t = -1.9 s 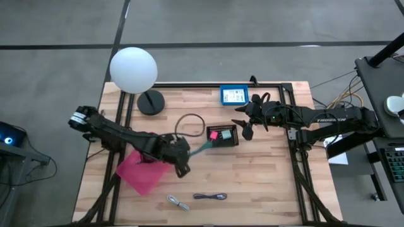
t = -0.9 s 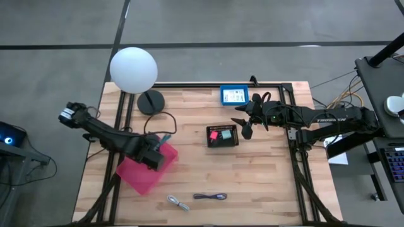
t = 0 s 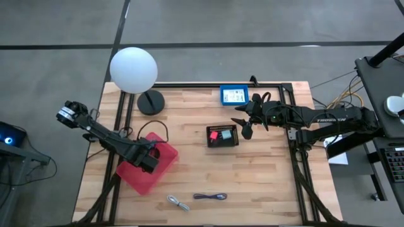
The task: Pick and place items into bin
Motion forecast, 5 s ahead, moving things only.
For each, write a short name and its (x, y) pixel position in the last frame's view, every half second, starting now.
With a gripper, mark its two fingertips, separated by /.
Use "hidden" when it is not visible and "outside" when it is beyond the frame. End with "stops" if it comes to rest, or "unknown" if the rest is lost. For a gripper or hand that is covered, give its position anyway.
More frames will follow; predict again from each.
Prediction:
white bundled cable: (178, 203) (178, 203) (178, 203) (178, 203) (178, 203) (178, 203) (178, 203) (180, 202) (184, 194) (187, 182) (179, 153)
robot's left gripper: (141, 162)/(141, 162) (139, 161)/(143, 163) (165, 165)/(168, 169) (190, 186)/(189, 192) (182, 201)/(182, 205) (173, 200)/(172, 204) (175, 202)/(173, 206) (175, 203)/(174, 205) (177, 202)/(176, 203) (185, 184)/(185, 185) (177, 159)/(177, 160)

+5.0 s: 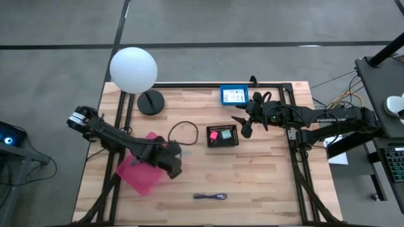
white bundled cable: (179, 153) (163, 150) hidden (138, 173) (135, 173) stops
dark blue bundled cable: (210, 196) (210, 196) (210, 196) (210, 196) (210, 196) (210, 196) (210, 196) (210, 196) (210, 196) (209, 196) (196, 174)
robot's left gripper: (177, 159)/(177, 160) (163, 154)/(164, 155) (146, 163)/(147, 164) (137, 173)/(137, 174) (132, 174)/(132, 176) (133, 171)/(134, 178) (187, 174)/(188, 181) (198, 191)/(198, 198) (201, 196)/(201, 203) (200, 198)/(200, 199) (182, 181)/(182, 181)

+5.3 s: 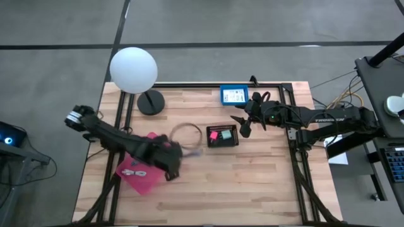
dark blue bundled cable: (186, 156) (169, 156) (160, 167) (156, 172) stops
robot's left gripper: (180, 161)/(180, 161) (156, 163)/(156, 163) (154, 168)/(154, 169) (180, 156)/(182, 158) (209, 113)/(209, 115) (186, 111)/(186, 111) (160, 114)/(160, 114) (152, 119)/(152, 119) (153, 122)/(153, 122) (153, 123)/(153, 123) (156, 126)/(156, 126)
robot's right gripper: (231, 116)/(234, 107) (230, 116)/(233, 108) (228, 118)/(232, 109) (228, 118)/(232, 109) (228, 118)/(232, 109) (228, 118)/(232, 109) (228, 117)/(232, 109) (226, 114)/(230, 107) (224, 123)/(225, 117) (247, 130)/(247, 130) (258, 127)/(258, 127)

